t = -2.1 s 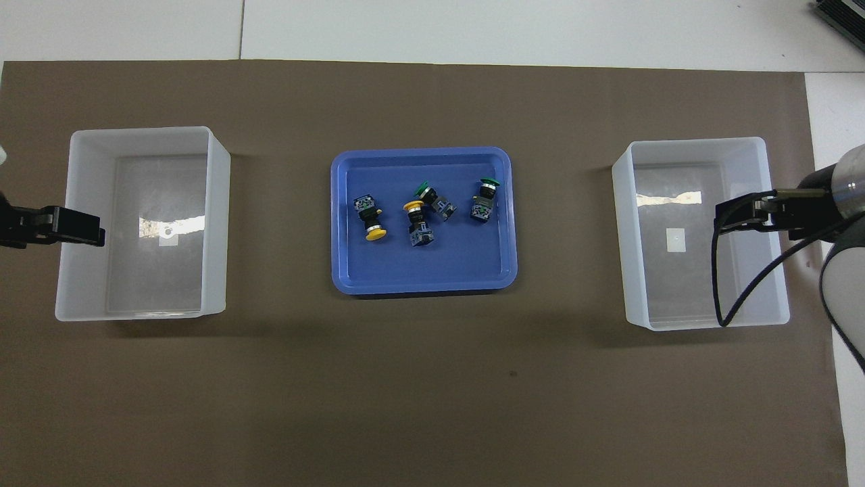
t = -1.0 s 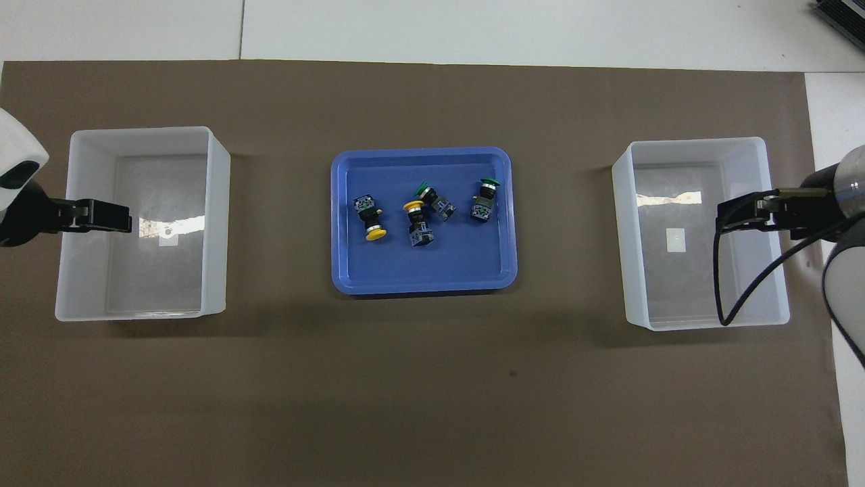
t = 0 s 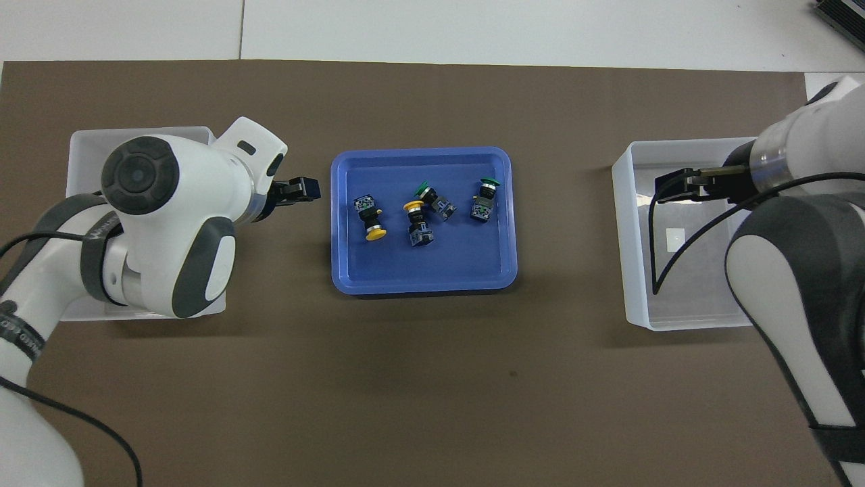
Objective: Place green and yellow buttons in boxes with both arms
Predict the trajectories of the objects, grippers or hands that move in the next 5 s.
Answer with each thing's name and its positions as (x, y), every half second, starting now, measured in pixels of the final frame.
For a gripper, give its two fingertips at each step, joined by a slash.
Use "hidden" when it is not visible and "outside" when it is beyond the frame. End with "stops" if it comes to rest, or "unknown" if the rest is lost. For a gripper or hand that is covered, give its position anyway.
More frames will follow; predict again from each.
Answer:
yellow push button: (370, 218) (370, 218) (370, 218) (370, 218) (370, 218) (367, 214) (352, 205) (281, 185) (174, 183) (153, 199) (187, 211)
green push button: (484, 200) (484, 200) (484, 200) (484, 200) hidden hidden hidden (588, 176) (672, 205) (707, 227) (705, 231)
robot's left gripper: (307, 192)/(255, 203) (373, 205)/(326, 215) (381, 206)/(335, 215) (392, 211)/(347, 219) (388, 213)/(352, 222) (375, 213)/(360, 218) (367, 205)/(350, 210) (291, 185)/(272, 191) (176, 189)/(156, 192) (167, 206)/(149, 208) (198, 216)/(177, 217)
robot's right gripper: (728, 194)/(663, 195) (613, 187)/(555, 181) (546, 186)/(494, 177) (512, 193)/(463, 180) (500, 206)/(455, 194) (491, 211)/(465, 203) (497, 190)/(477, 183) (598, 192)/(577, 185) (682, 216)/(660, 213) (724, 237)/(703, 237) (725, 238)/(698, 238)

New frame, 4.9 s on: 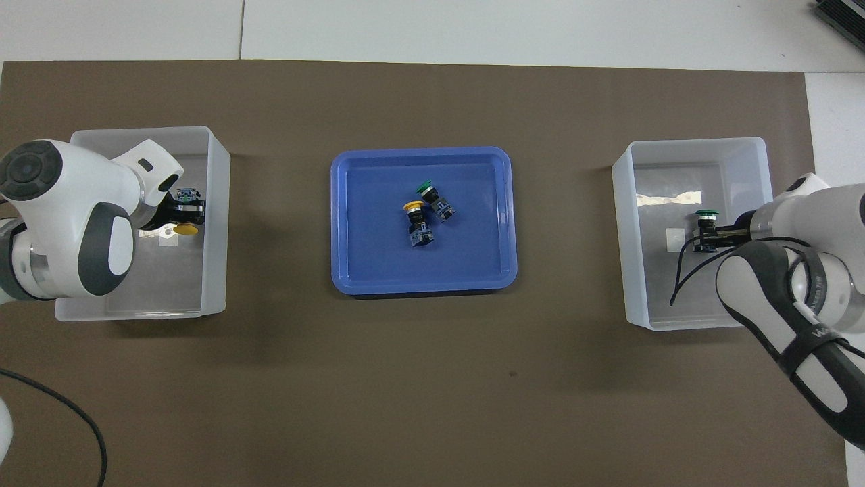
green push button: (435, 202) (435, 202) (435, 202) (435, 202) (435, 202) (435, 202) (436, 201) (449, 194) (489, 176) (572, 179) (642, 187)
robot's left gripper: (198, 216)/(180, 217) (193, 204)/(142, 207) (221, 164)/(165, 171) (339, 158)/(285, 172) (388, 176)/(340, 190) (424, 192)/(379, 204) (421, 191)/(376, 204) (420, 191)/(376, 204) (425, 197)/(380, 208) (456, 227)/(410, 234) (445, 231)/(404, 237)
robot's right gripper: (723, 238)/(699, 239) (725, 210)/(678, 213) (640, 185)/(587, 193) (548, 191)/(498, 206) (498, 198)/(452, 213) (479, 199)/(436, 216) (475, 199)/(433, 214) (461, 201)/(443, 207) (481, 184)/(465, 187) (584, 192)/(567, 192) (648, 200)/(630, 198)

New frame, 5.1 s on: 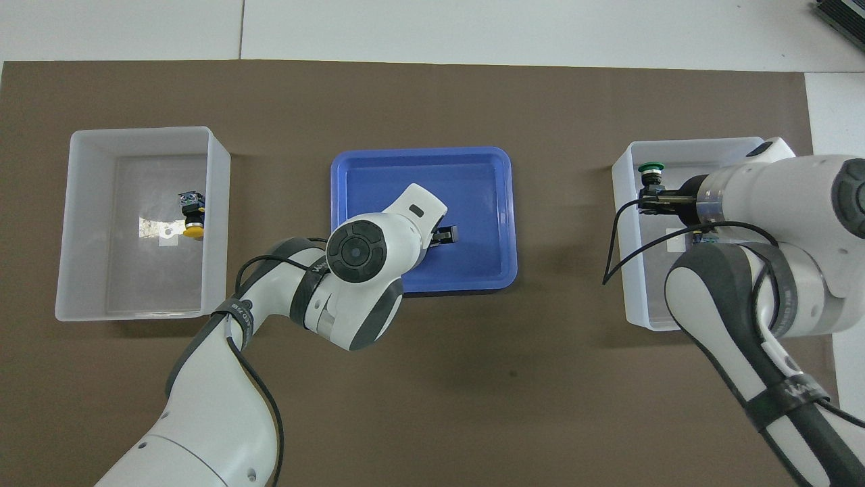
yellow push button: hidden hidden hidden (400, 185) (281, 163) (94, 164) (100, 201) (119, 211) (143, 210) (149, 208) (151, 207)
green push button: (653, 188) (686, 214) (678, 229) (672, 241) stops
robot's left gripper: (444, 231)/(404, 237) (432, 232)/(415, 234) (431, 228)/(416, 231) (409, 191)/(392, 196) (304, 177)/(284, 185) (108, 181)/(86, 186) (125, 217)/(106, 220) (132, 219)/(114, 222) (156, 217)/(140, 219) (158, 210)/(121, 214) (80, 188)/(33, 190)
robot's right gripper: (659, 204)/(642, 202) (697, 230)/(680, 229) (689, 242)/(672, 243) (712, 234)/(668, 237) (761, 225)/(705, 223) (780, 208)/(717, 205) (793, 200)/(727, 197) (780, 205)/(714, 204) (780, 210)/(713, 210) (786, 217)/(718, 217) (802, 219)/(732, 218)

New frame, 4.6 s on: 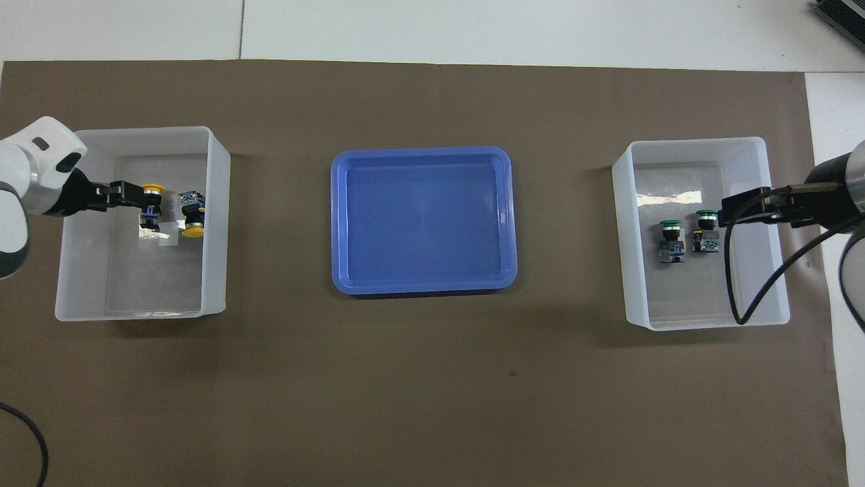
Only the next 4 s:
robot's left gripper: (142, 201)/(103, 205) (72, 192)/(24, 194) (80, 201)/(25, 201) (117, 234)/(59, 232) (119, 238)/(50, 236) (110, 219)/(39, 217) (104, 210)/(31, 208) (104, 199)/(30, 203) (104, 199)/(30, 203)

